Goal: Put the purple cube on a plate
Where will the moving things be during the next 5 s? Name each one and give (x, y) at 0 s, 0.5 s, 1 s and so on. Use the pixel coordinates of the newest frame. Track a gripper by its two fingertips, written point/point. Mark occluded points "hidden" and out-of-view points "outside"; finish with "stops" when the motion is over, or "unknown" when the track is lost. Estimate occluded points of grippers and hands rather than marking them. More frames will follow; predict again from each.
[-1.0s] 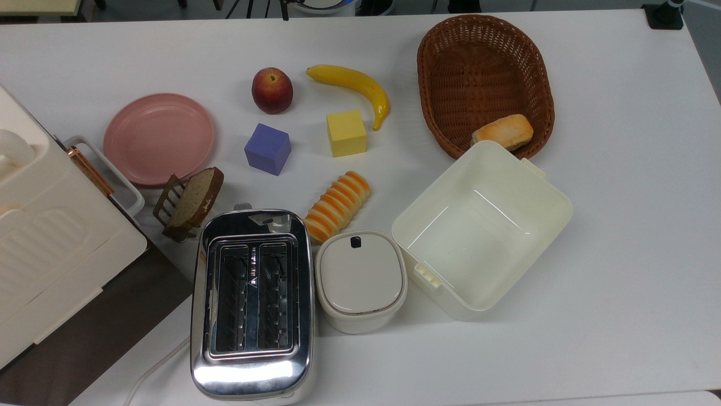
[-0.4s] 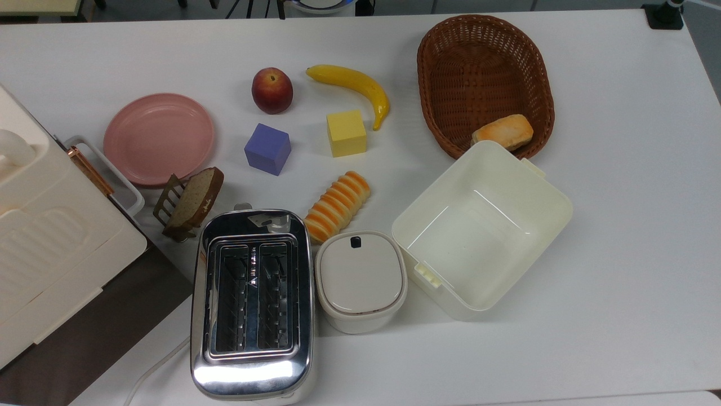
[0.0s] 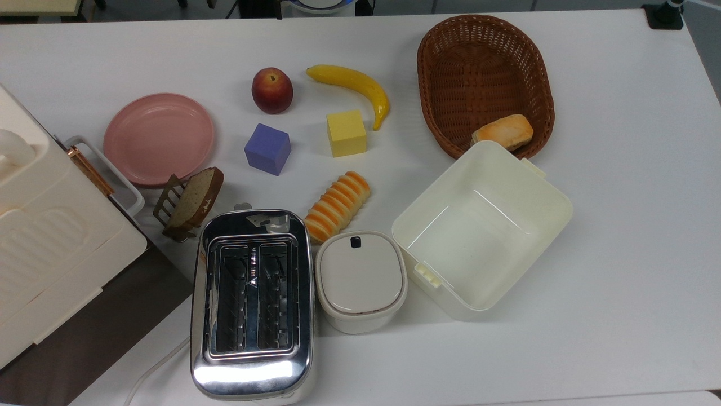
gripper: (215, 3)/(277, 13) (214, 3)/(276, 13) (223, 7)/(284, 16) (223, 37)/(281, 48) (226, 98)/(278, 110) (224, 135)/(272, 146) (229, 143)/(277, 153) (226, 140)/(275, 151) (230, 137)/(275, 155) (246, 134)/(288, 154) (254, 140)/(279, 153)

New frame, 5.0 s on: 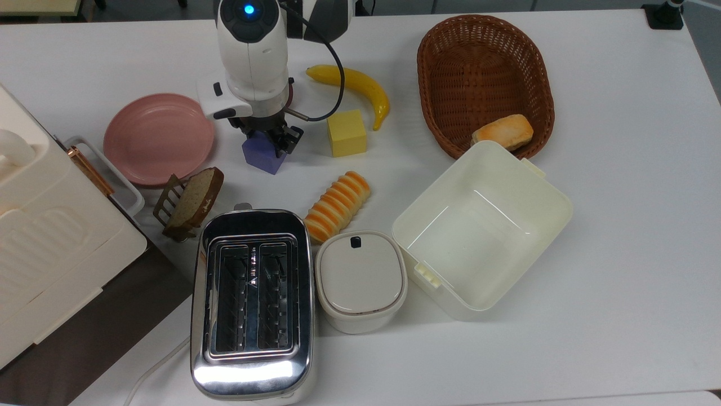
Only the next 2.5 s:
purple cube: (266, 148) (235, 137) (192, 123) (152, 119) (150, 132) (150, 136)
gripper: (254, 140)/(279, 153) (234, 133)/(258, 146) (176, 108)/(198, 125) (144, 108)/(164, 126) (138, 111)/(166, 137) (136, 108)/(170, 138)

